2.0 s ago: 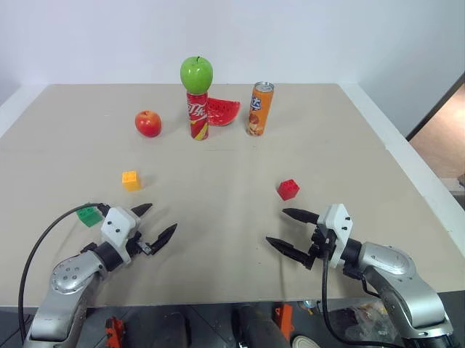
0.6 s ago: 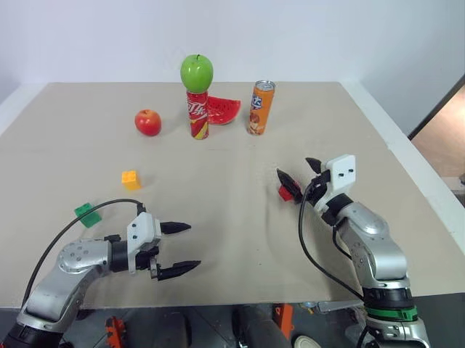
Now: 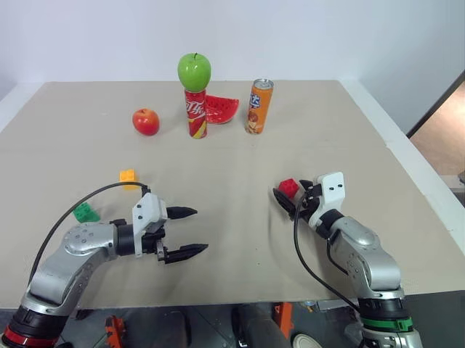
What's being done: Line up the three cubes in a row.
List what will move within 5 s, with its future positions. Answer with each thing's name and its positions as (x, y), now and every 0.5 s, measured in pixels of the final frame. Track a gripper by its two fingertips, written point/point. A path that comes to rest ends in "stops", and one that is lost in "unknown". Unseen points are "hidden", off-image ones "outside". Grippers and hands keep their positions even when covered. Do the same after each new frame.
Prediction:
red cube: (288, 189) (287, 189) (245, 186) (229, 201) (225, 210) (230, 209) stops
left gripper: (198, 212)/(209, 245) (201, 206)/(213, 239) (185, 214)/(203, 243) (174, 218)/(194, 247) (171, 218)/(191, 248) (173, 217)/(193, 246) (172, 212)/(193, 241) (127, 213)/(153, 225) (82, 213)/(113, 209) (69, 213)/(99, 204) (78, 214)/(98, 206)
right gripper: (299, 181)/(273, 189) (294, 185)/(280, 189) (249, 176)/(242, 192) (231, 190)/(228, 207) (226, 199)/(225, 217) (230, 198)/(228, 215) (230, 192)/(232, 221) (226, 184)/(228, 216) (222, 176)/(224, 210) (216, 172)/(217, 206) (214, 169)/(214, 202)

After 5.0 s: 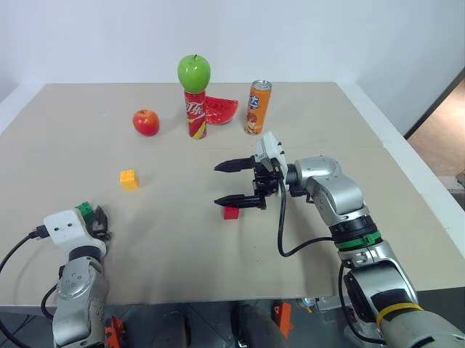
green cube: (87, 214) (95, 212) (183, 207) (198, 212) (198, 213) stops
left gripper: (78, 214)/(98, 206) (87, 211)/(107, 207) (183, 199)/(193, 214) (200, 202)/(205, 221) (201, 204)/(204, 223) (205, 204)/(203, 231) (184, 211)/(185, 243) (139, 196)/(161, 217) (82, 181)/(121, 175) (103, 176)/(137, 174) (116, 178)/(137, 173)
right gripper: (214, 169)/(214, 202) (212, 171)/(213, 205) (218, 167)/(217, 201) (223, 167)/(222, 200) (226, 166)/(224, 199) (227, 168)/(225, 202) stops

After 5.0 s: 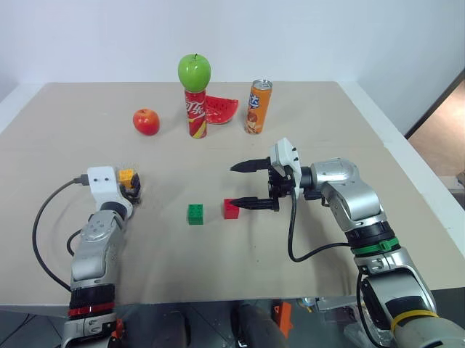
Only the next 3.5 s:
yellow cube: (127, 179) (129, 183) (139, 195) (150, 206) (152, 211) stops
left gripper: (116, 178)/(137, 173) (119, 181)/(137, 178) (130, 192)/(148, 189) (140, 203)/(158, 201) (143, 208)/(162, 206) (148, 205)/(167, 204) stops

